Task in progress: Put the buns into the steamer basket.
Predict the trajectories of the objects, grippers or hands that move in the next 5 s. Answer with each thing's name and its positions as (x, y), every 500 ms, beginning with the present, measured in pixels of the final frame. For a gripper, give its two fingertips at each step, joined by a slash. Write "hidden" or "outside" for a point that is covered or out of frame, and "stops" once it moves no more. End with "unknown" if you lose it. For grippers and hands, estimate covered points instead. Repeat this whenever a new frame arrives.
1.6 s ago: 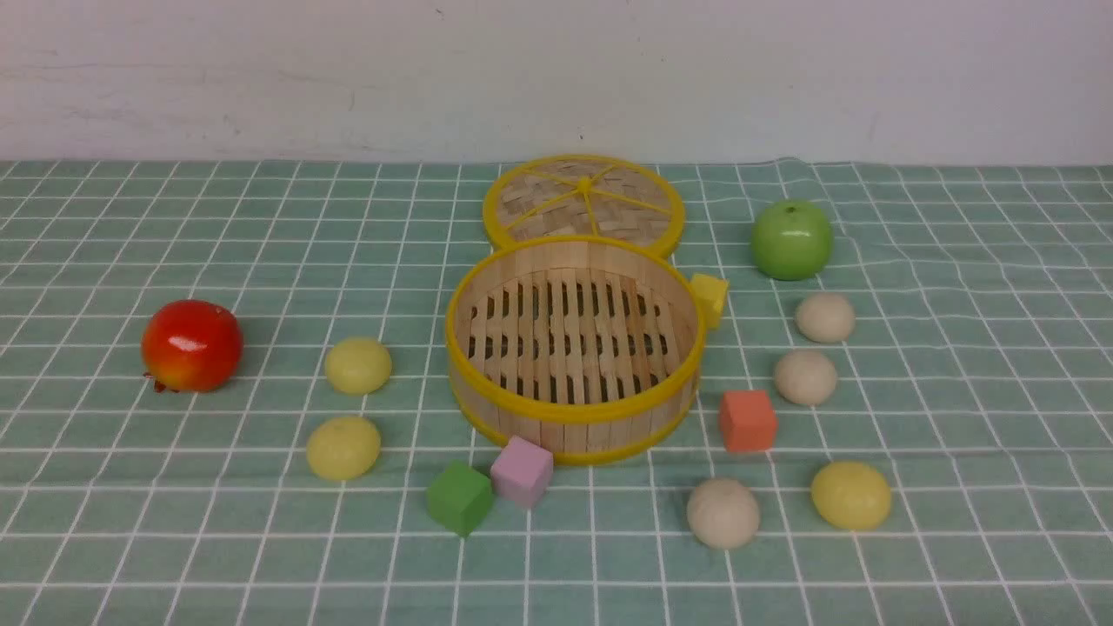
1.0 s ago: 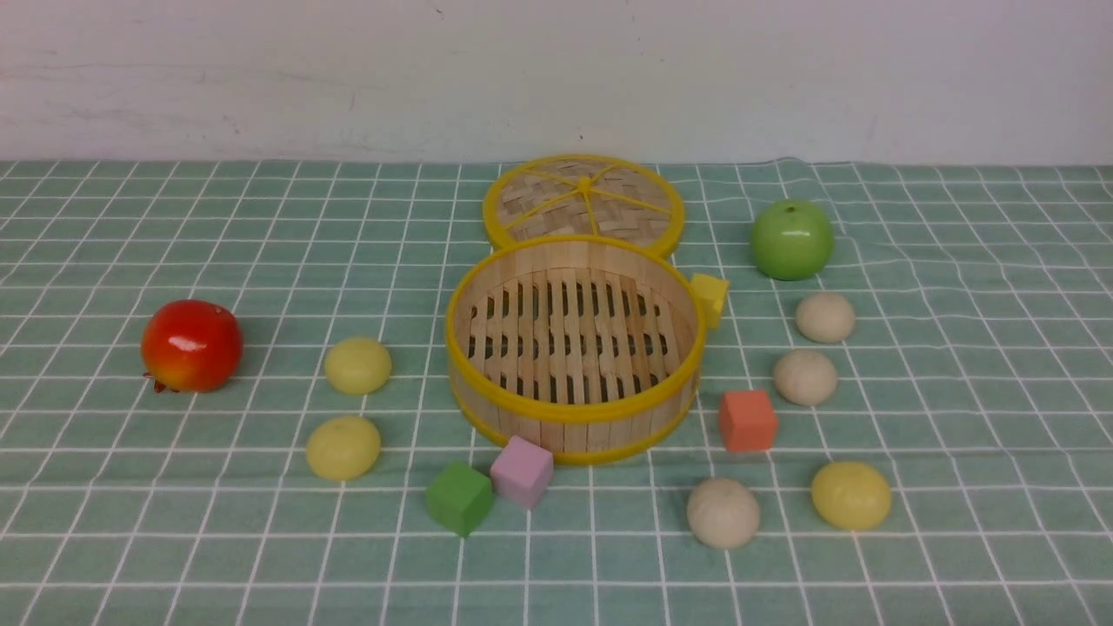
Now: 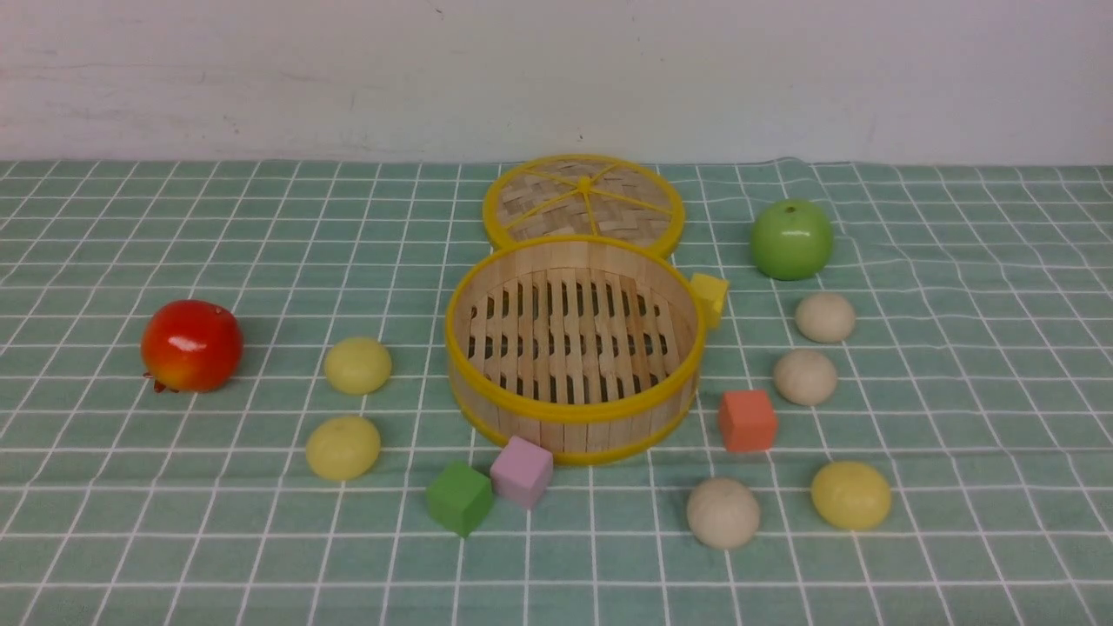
robot's left gripper: outside outside outside outside (71, 436)/(115, 423) (217, 449)/(257, 437) (287, 415)/(323, 408) (314, 396)/(363, 391) (328, 420)/(373, 424) (352, 413)/(378, 414) (345, 433)/(374, 435)

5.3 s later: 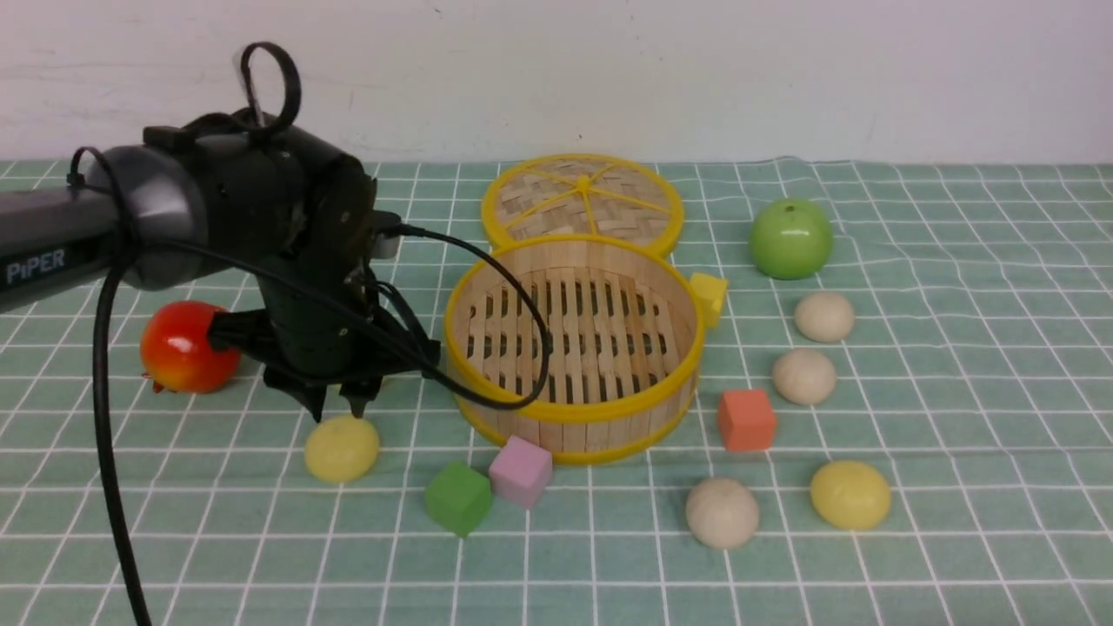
yellow bun: (343, 449) (343, 449) (343, 449) (344, 450) (340, 448) (455, 324) (506, 340) (518, 364) stops
robot's left gripper: (337, 400)/(374, 401) (322, 414)/(359, 414) (340, 414)/(376, 413) (343, 427)/(378, 426) (357, 429)/(358, 429) (448, 275)/(448, 275) (536, 336)/(538, 336) (490, 322)/(540, 324) (325, 283)/(376, 278) (349, 337)/(393, 331) (344, 328)/(388, 324)

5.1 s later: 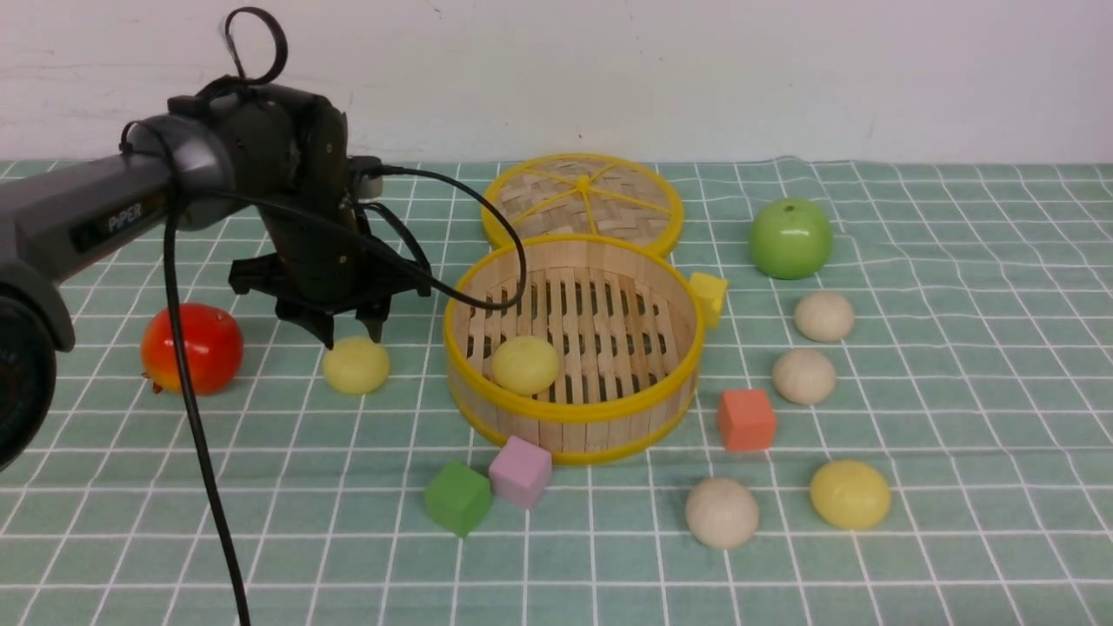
yellow bun: (358, 365) (362, 340) (365, 316) (400, 299) (483, 293) (499, 297) stops
robot's left gripper: (344, 328)/(387, 324) (352, 354)/(384, 351) (356, 331)/(364, 330) (439, 240)/(440, 240) (510, 262)/(518, 260) (471, 278)/(515, 274) outside outside (34, 520)/(40, 519) (3, 455)/(11, 454) outside

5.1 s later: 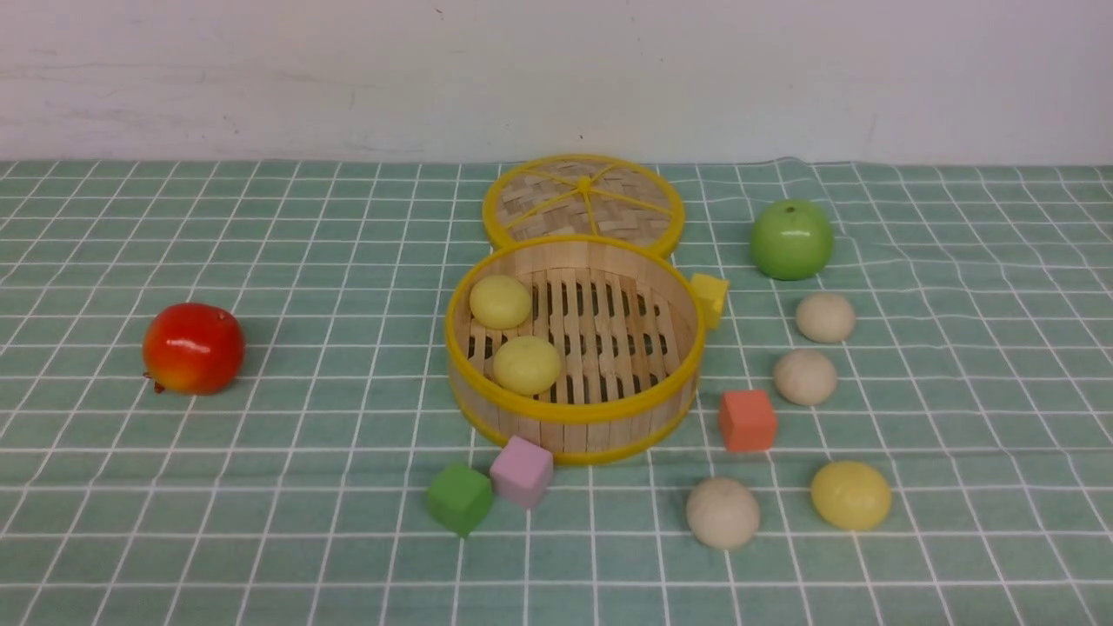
robot's right gripper: outside outside outside outside outside outside (1030, 432)/(1072, 432) (837, 452)/(870, 447) (834, 461)/(866, 456) (831, 473)/(863, 467) (837, 479)/(857, 476)

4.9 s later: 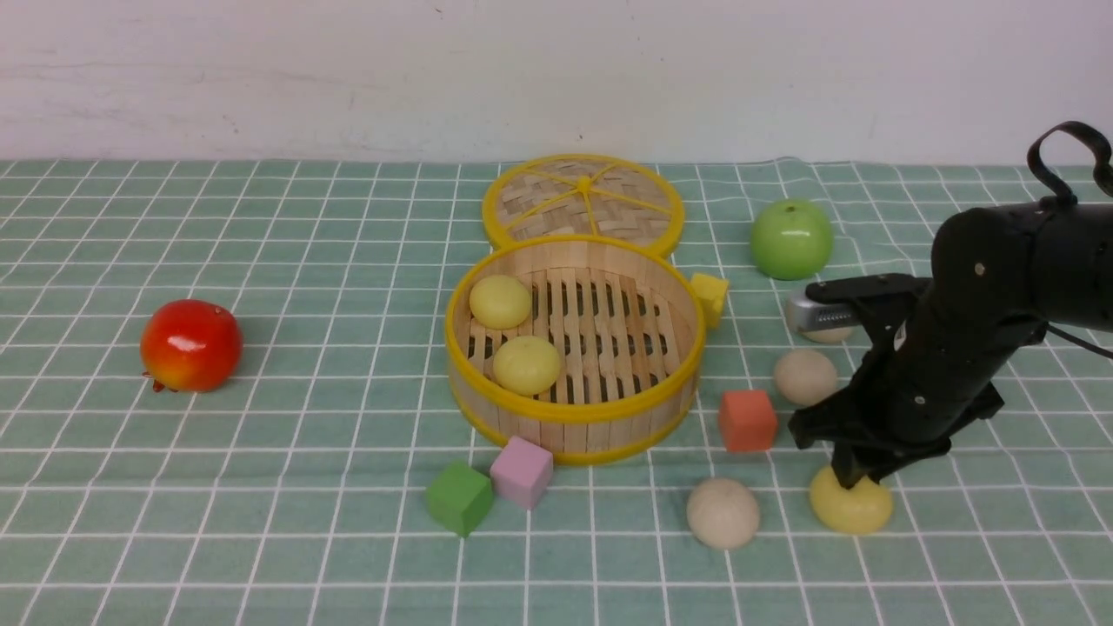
yellow bun: (850, 499) (866, 483) (689, 318) (612, 370) stops
white bun: (723, 513) (723, 513) (723, 513) (723, 513) (723, 513) (723, 513) (723, 514) (726, 513) (710, 407) (672, 318) (663, 315)
robot's right gripper: (833, 478)/(859, 474) (857, 457)/(858, 456) (688, 292)/(689, 292) (604, 350)/(606, 350) (615, 296)/(651, 293) (697, 447)/(735, 435) (691, 487)/(728, 476) (707, 494)/(723, 488) (714, 445)/(716, 444) (656, 263)/(658, 262) (664, 299)/(666, 299)

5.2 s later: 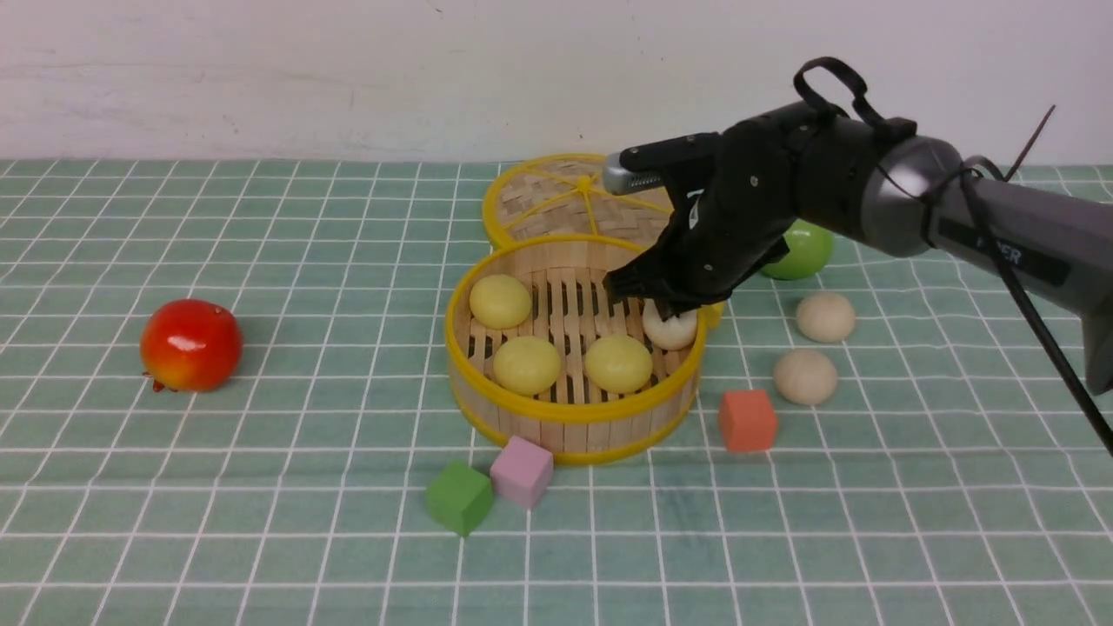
white bun: (805, 377) (805, 377) (805, 377) (805, 377) (805, 379) (801, 378) (700, 271) (594, 289) (574, 309) stops
robot's right gripper: (661, 308)/(664, 307) (646, 305)/(678, 298) (655, 287)/(684, 282) (797, 338)/(828, 338) (792, 362)/(822, 363) (793, 368)/(797, 368) (717, 234)/(719, 234) (578, 284)/(580, 284) (571, 305)/(580, 306) (690, 225)/(737, 220) (816, 283)/(849, 281)

